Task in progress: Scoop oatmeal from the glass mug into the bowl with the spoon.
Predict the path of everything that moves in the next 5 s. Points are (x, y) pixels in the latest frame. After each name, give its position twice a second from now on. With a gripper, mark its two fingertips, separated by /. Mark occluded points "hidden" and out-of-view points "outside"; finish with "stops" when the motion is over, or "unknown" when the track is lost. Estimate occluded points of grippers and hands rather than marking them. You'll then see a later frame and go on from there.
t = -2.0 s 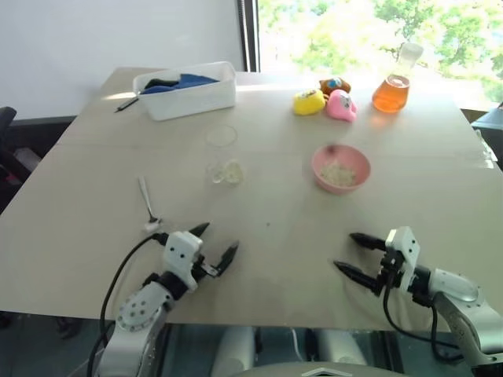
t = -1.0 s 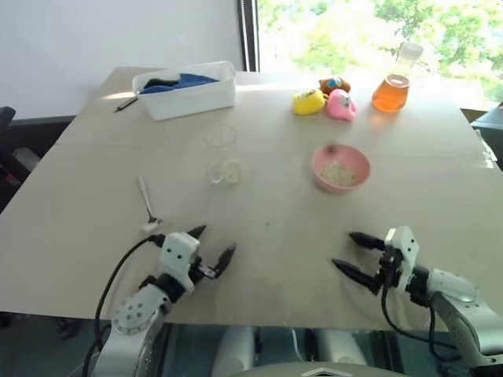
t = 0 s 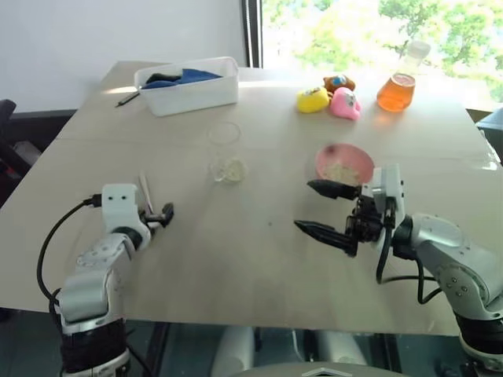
metal spoon: (149, 207) (147, 200) (130, 211) (185, 237) (260, 212) (265, 209) (266, 205) stops
left gripper: (128, 206)/(171, 203) (144, 204)/(156, 203) (128, 220)/(133, 219) (179, 251)/(184, 251) (251, 219)/(255, 222) (250, 214)/(257, 220) (220, 193)/(243, 210) (177, 160)/(215, 175) (166, 150)/(205, 164) (170, 141)/(204, 161) (179, 148)/(201, 160)
right gripper: (294, 221)/(307, 183) (295, 224)/(308, 186) (295, 226)/(307, 188) (280, 221)/(295, 190) (246, 188)/(266, 175) (256, 174)/(271, 169) (269, 168)/(276, 166) (272, 166)/(278, 164) (273, 165)/(278, 163) (271, 166)/(277, 164) (271, 170)/(276, 168)

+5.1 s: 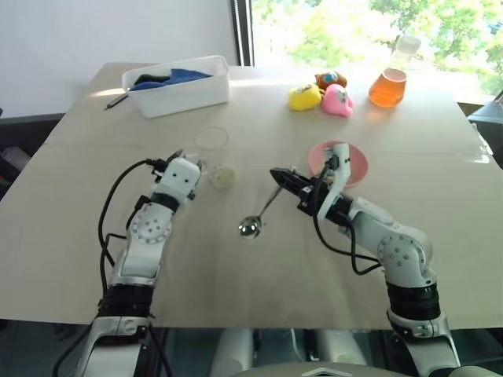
metal spoon: (266, 205) (267, 203) (268, 120) (264, 147) (264, 171) (270, 166) (278, 155) (278, 160) (273, 170) (275, 168) (283, 159)
glass mug: (215, 158) (219, 163) (219, 163) (240, 172) (253, 178) (257, 180) (260, 180) stops
left gripper: (182, 150)/(200, 160) (189, 141)/(195, 143) (193, 144)/(199, 146) (220, 150)/(223, 155) (238, 154)/(240, 160) (242, 155)/(243, 160) (244, 153)/(246, 158) (248, 151)/(249, 156) (252, 150)/(253, 156) stops
right gripper: (270, 170)/(276, 169) (270, 169)/(276, 167) (274, 73)/(281, 71) (260, 110)/(265, 107) (253, 143)/(258, 140) (264, 135)/(269, 133) (281, 116)/(287, 115) (282, 122)/(287, 120) (271, 135)/(276, 132) (282, 130)/(288, 129) (298, 119)/(303, 117)

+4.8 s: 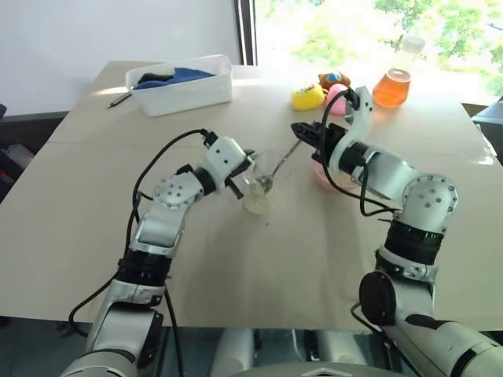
metal spoon: (280, 163) (287, 153) (295, 142) (298, 135) (304, 131) (309, 129) (317, 128) (337, 126) (354, 132) (361, 140) (341, 102)
glass mug: (262, 181) (263, 182) (264, 180) (272, 173) (272, 171) (272, 170) (273, 169) (271, 169) stops
right gripper: (291, 125)/(296, 123) (308, 112)/(313, 110) (320, 103)/(326, 101) (326, 99)/(332, 98) (336, 101)/(341, 99) (342, 101)/(347, 98) (351, 103)/(355, 100) (367, 100)/(371, 96) (371, 101)/(374, 98) (361, 109)/(365, 104) (356, 62)/(362, 59)

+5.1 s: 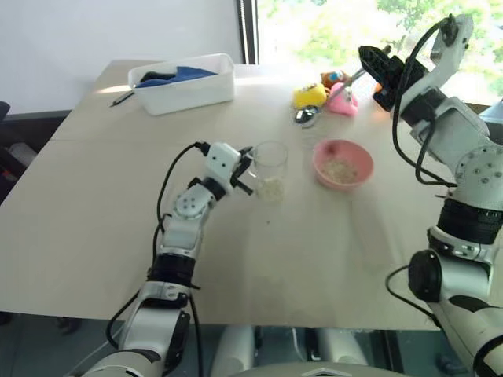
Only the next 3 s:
metal spoon: (337, 92) (297, 128) (273, 162) stops
left gripper: (252, 147)/(253, 153) (251, 147)/(253, 153) (250, 148)/(252, 155) (244, 144)/(253, 160) (242, 152)/(253, 165) (227, 164)/(240, 174) (200, 226)/(213, 235)
right gripper: (358, 49)/(364, 46) (312, 82)/(317, 80) (266, 118)/(288, 108) (276, 103)/(300, 96) (283, 101)/(307, 95) (307, 101)/(329, 95) (347, 238)/(363, 221)

